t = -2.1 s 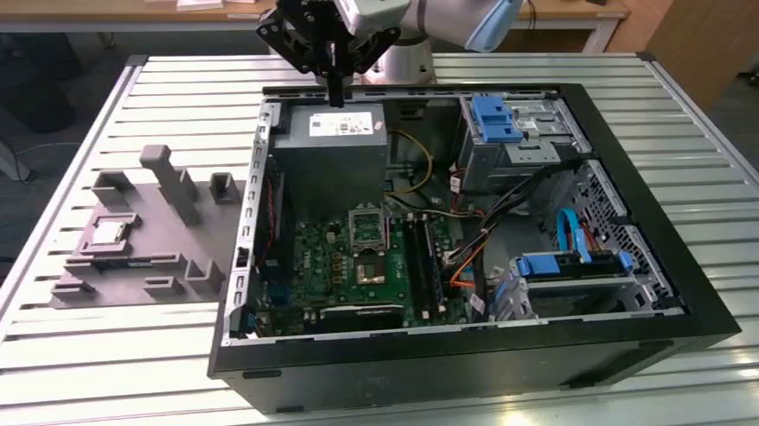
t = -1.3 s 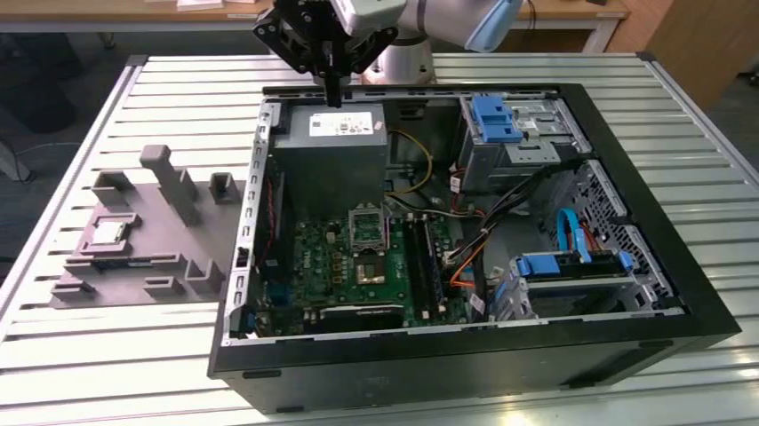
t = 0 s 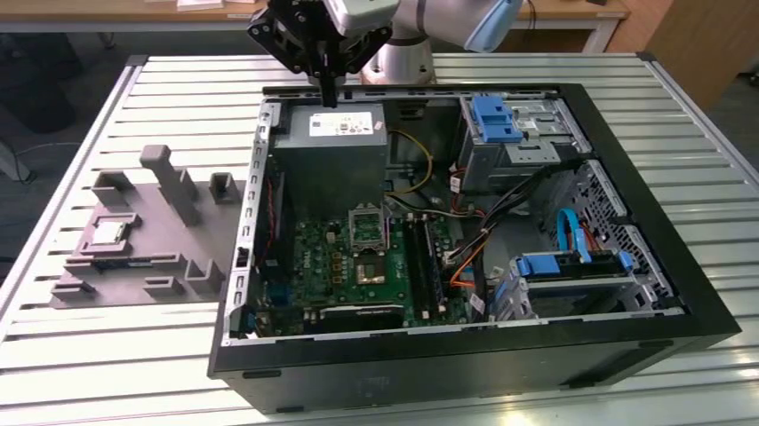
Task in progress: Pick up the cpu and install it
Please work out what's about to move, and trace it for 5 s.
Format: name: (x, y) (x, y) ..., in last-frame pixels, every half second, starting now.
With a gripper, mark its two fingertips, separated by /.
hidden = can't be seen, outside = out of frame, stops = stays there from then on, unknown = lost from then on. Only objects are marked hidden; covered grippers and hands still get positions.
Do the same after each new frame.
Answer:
gripper: (332, 104)/(332, 104) (331, 104)/(331, 104) (330, 104)/(329, 104) (329, 104)/(329, 104) (328, 104)/(327, 104) (327, 104)/(326, 104) (325, 104)/(325, 104) (323, 104)/(322, 104) (320, 105)/(319, 105) stops

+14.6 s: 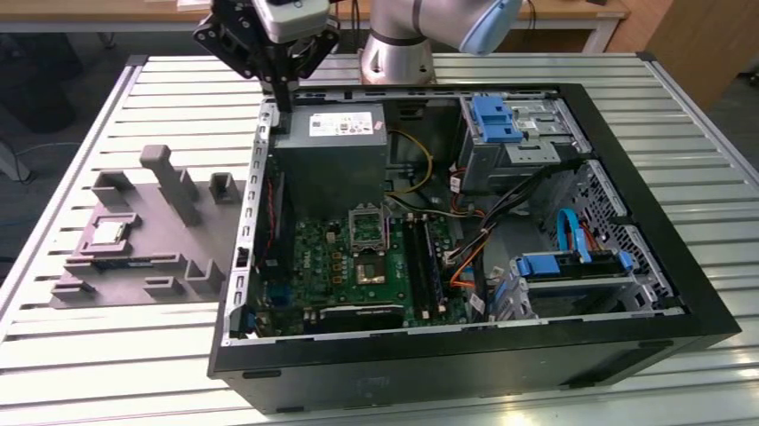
gripper: (289, 109)/(288, 109) (287, 109)/(287, 109) (285, 110)/(285, 110) (284, 110)/(283, 110) (282, 110)/(281, 110) (280, 110)/(280, 110) (279, 111)/(278, 111) (277, 111)/(277, 111) stops

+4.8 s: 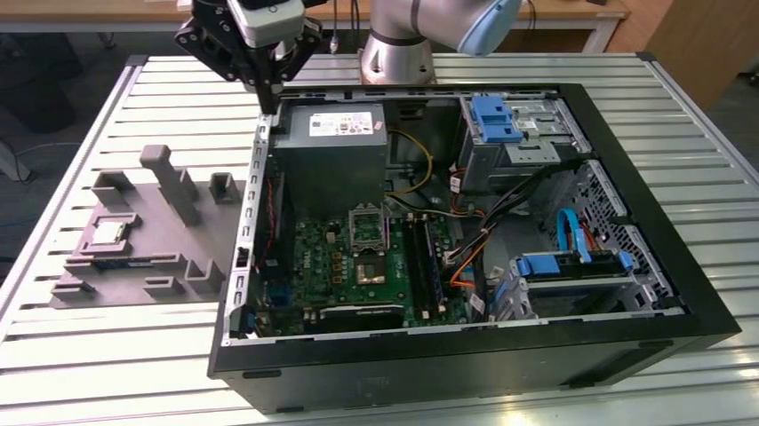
gripper: (273, 112)/(273, 112) (272, 112)/(271, 112) (270, 112)/(269, 112) (268, 113)/(268, 113) (267, 113)/(266, 113) (265, 113)/(265, 113) (264, 113)/(263, 113) (262, 114)/(261, 114) stops

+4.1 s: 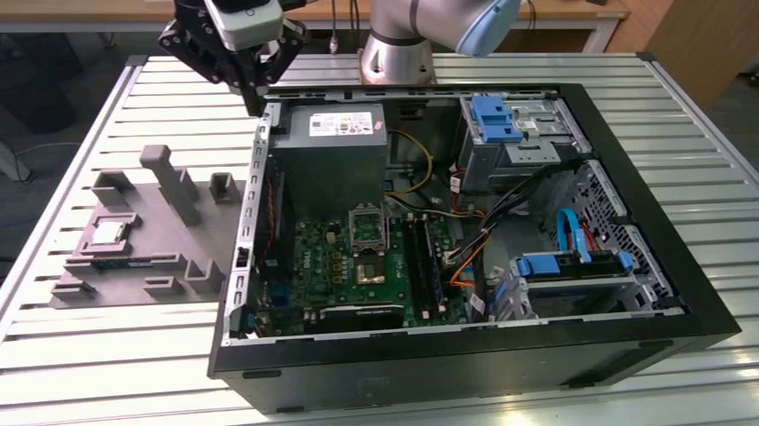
gripper: (260, 114)/(259, 114) (258, 114)/(257, 114) (257, 114)/(256, 114) (255, 115)/(255, 115) (253, 115)/(253, 115) (252, 115)/(251, 115) (250, 115)/(250, 115) (249, 116)/(248, 116) stops

